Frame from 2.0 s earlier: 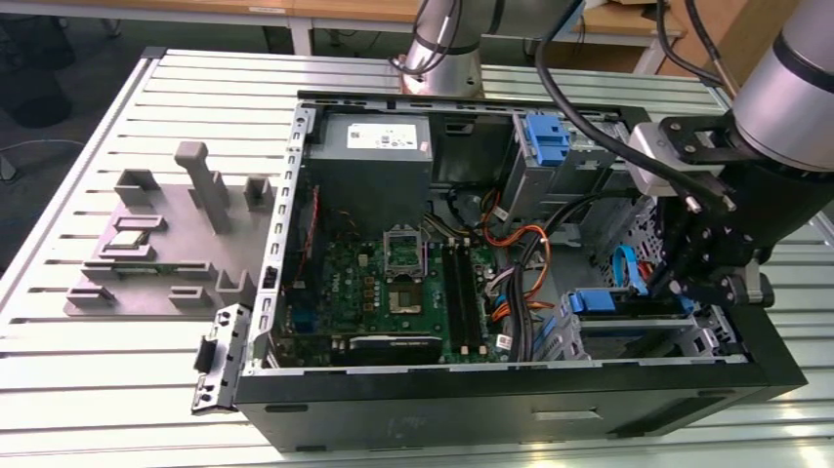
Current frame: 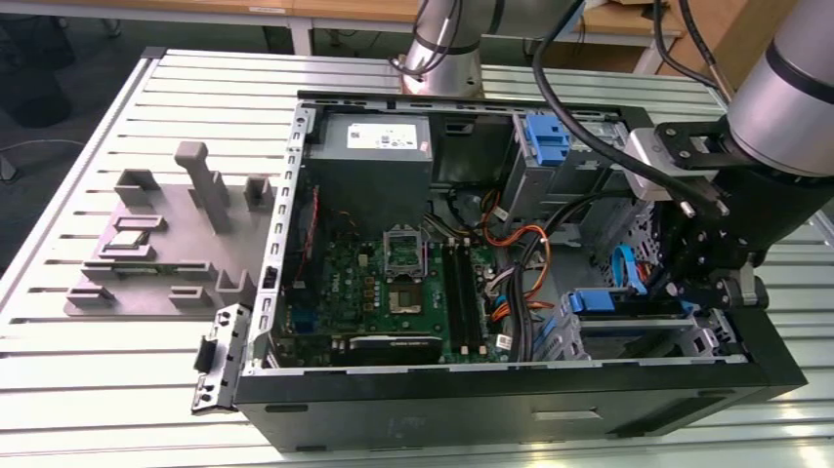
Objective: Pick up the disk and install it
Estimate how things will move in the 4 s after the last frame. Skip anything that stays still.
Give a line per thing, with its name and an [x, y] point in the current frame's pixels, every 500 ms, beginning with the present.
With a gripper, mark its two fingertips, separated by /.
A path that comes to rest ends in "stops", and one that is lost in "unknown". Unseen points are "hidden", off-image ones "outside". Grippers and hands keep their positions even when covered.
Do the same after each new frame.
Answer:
gripper: [657, 289]/[660, 296] [655, 286]/[661, 299] [660, 281]/[666, 294] [668, 274]/[674, 287] [673, 269]/[680, 282] [673, 269]/[679, 282] [659, 270]/[665, 283] stops

